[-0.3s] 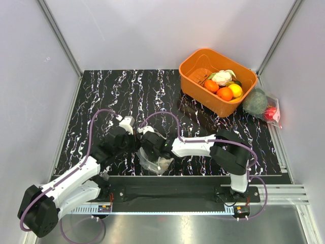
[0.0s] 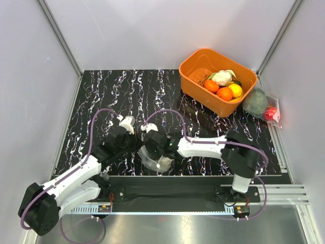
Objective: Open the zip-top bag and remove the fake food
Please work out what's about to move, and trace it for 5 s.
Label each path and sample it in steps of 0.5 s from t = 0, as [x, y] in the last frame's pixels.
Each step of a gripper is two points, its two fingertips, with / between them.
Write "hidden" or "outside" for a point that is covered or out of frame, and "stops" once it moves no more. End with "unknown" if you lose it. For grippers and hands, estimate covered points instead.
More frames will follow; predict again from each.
clear dotted zip-top bag: [155, 154] [158, 154] [162, 155] [164, 154] [161, 147] [159, 136] [157, 127] [157, 126] [159, 126] [160, 126] [164, 127]
green chili pepper: hidden hidden hidden [160, 147] [157, 141] hidden hidden hidden [160, 124] [160, 121] [164, 122]
robot's left gripper: [143, 143]/[143, 143] [145, 141]/[145, 141] [151, 140]/[151, 140] [155, 140]/[155, 140] [147, 134]/[155, 135] [133, 136]/[145, 138] [143, 141]/[154, 145] [151, 143]/[158, 146] [156, 145]/[156, 145] [153, 148]/[153, 148] [151, 145]/[151, 145]
robot's right gripper: [151, 156]/[154, 153] [155, 155]/[158, 153] [157, 158]/[160, 156] [159, 159]/[162, 156] [157, 152]/[160, 150] [154, 136]/[158, 134] [152, 124]/[157, 124] [150, 124]/[154, 124] [152, 123]/[156, 122] [155, 117]/[159, 117] [159, 119]/[163, 119]

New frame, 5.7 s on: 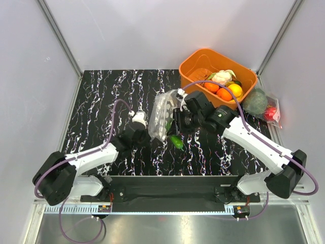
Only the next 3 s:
clear dotted zip-top bag: [165, 114] [154, 110] [153, 111] [155, 114] stops
green chili pepper: [174, 133] [187, 127] [204, 105] [221, 79] [223, 77] [221, 83] [220, 84]
robot's left gripper: [150, 137]/[150, 137] [148, 137]/[148, 137] [139, 133]/[154, 135] [131, 123]/[148, 125] [125, 123]/[143, 125] [124, 120]/[142, 123] [116, 112]/[135, 113]
robot's right gripper: [168, 134]/[172, 134] [182, 132]/[186, 131] [200, 101]/[205, 101] [218, 72]/[223, 72] [217, 75]/[230, 77] [220, 79]/[236, 82] [223, 94]/[240, 96]

